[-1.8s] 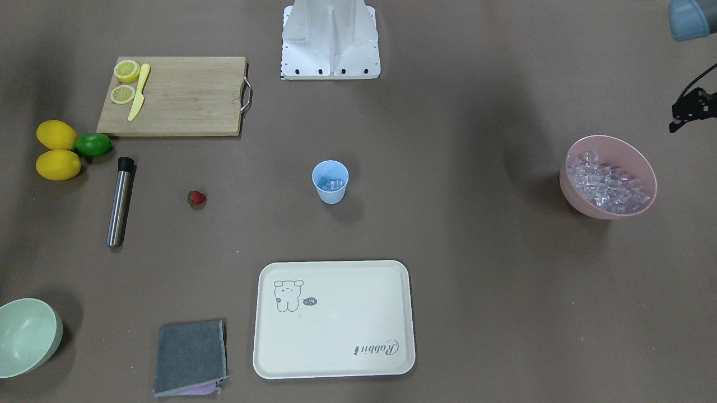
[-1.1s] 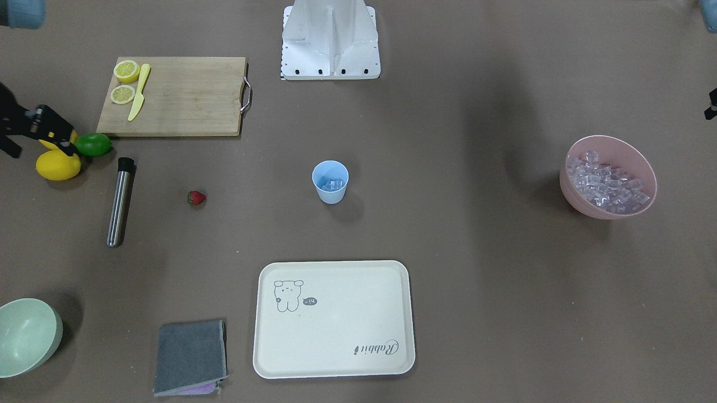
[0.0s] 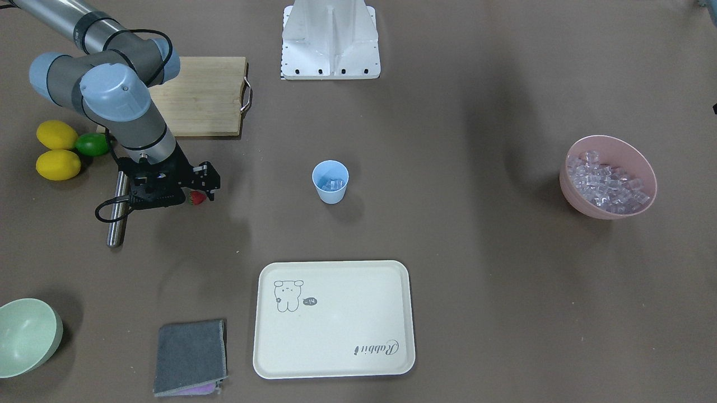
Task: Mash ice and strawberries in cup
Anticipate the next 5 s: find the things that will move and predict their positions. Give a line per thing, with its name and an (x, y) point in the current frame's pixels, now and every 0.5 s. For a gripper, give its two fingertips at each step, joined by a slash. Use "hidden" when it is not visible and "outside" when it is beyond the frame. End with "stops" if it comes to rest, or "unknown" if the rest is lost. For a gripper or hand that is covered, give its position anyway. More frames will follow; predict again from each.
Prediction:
red strawberry: (196, 198) (196, 198) (196, 198) (223, 194) (257, 188) (291, 182) (323, 166) (327, 174) stops
robot's right gripper: (211, 198)/(169, 204) (213, 198)/(173, 201) (216, 195)/(181, 197) (209, 195)/(192, 196) (239, 193)/(223, 196) (296, 181)/(279, 186) (334, 163)/(318, 167) (343, 159)/(318, 167) (335, 150)/(295, 160) (264, 172)/(220, 178) (174, 190)/(128, 197)

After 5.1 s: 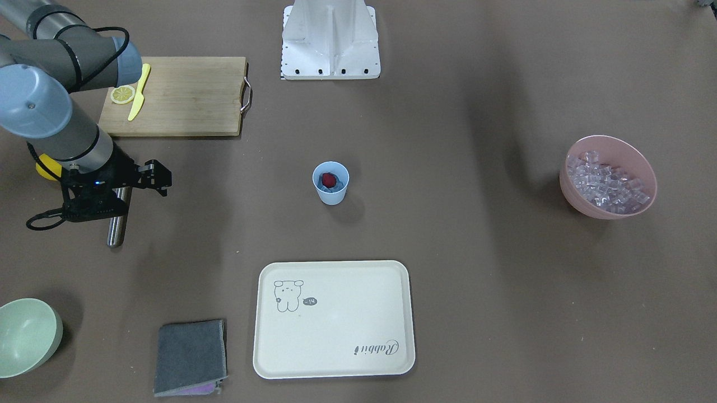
steel muddler with black tip: (121, 201) (121, 201) (121, 201) (121, 201) (121, 201) (122, 201) (124, 201) (132, 197) (149, 189) (167, 180) (213, 165)
robot's right gripper: (163, 193)/(116, 200) (133, 211)/(88, 214) (126, 216)/(82, 217) (140, 210)/(100, 210) (136, 217)/(104, 218) (133, 224)/(107, 224) (129, 224)/(112, 225) (130, 223)/(117, 224) (149, 218)/(136, 220) (183, 188)/(168, 194) (248, 153)/(235, 163)

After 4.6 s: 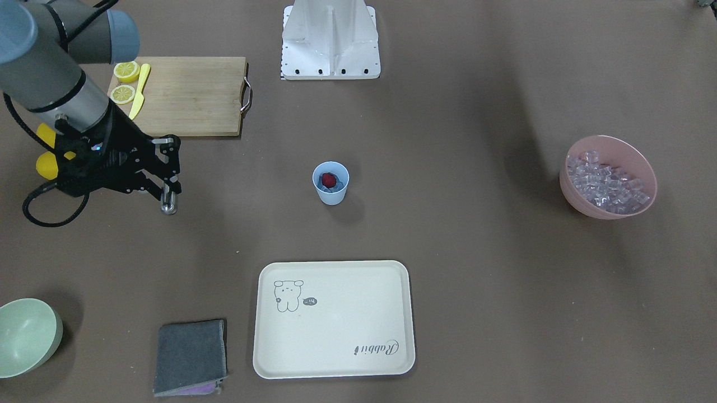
steel muddler with black tip: (169, 179) (219, 163) (269, 147) (319, 131) (329, 141) (337, 154) (341, 148) (345, 136) (343, 143) (338, 155) (336, 162)
robot's right gripper: (189, 182)/(174, 189) (255, 150)/(242, 161) (301, 120)/(290, 133) (330, 115)/(321, 127) (339, 126)/(330, 137) (345, 144)/(336, 155) (347, 145)/(338, 155) (354, 130)/(345, 141) (356, 111)/(347, 122) (347, 145)/(338, 156) (344, 150)/(336, 161)

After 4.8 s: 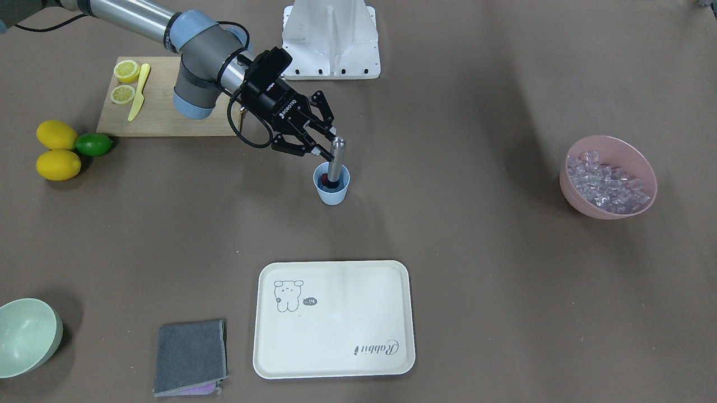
steel muddler with black tip: (335, 163) (338, 157) (314, 142) (281, 134) (228, 151) (182, 166) (154, 175) (154, 178) (156, 181) (159, 183) (162, 187)
robot's right gripper: (343, 152)/(335, 162) (346, 146)/(337, 157) (341, 135)/(330, 145) (293, 152)/(280, 158) (229, 174)/(216, 175) (171, 189)/(159, 189) (156, 197)/(144, 197) (156, 201)/(144, 201) (159, 203)/(147, 203) (163, 207)/(151, 207) (169, 208)/(143, 209)

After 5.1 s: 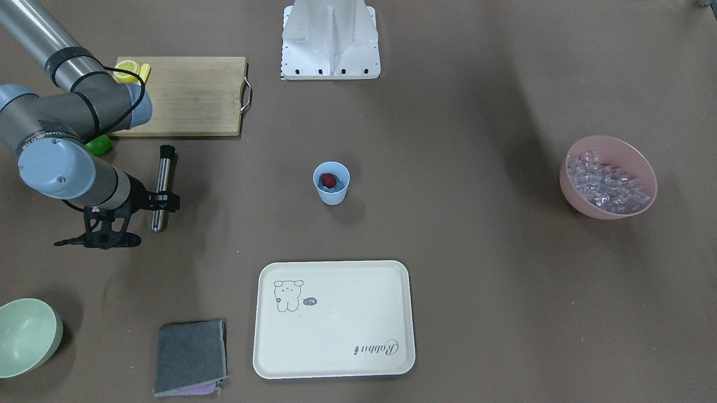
robot's right gripper: (172, 208)/(138, 208) (176, 208)/(134, 209) (158, 219)/(113, 221) (92, 222)/(40, 227) outside outside outside outside outside outside outside

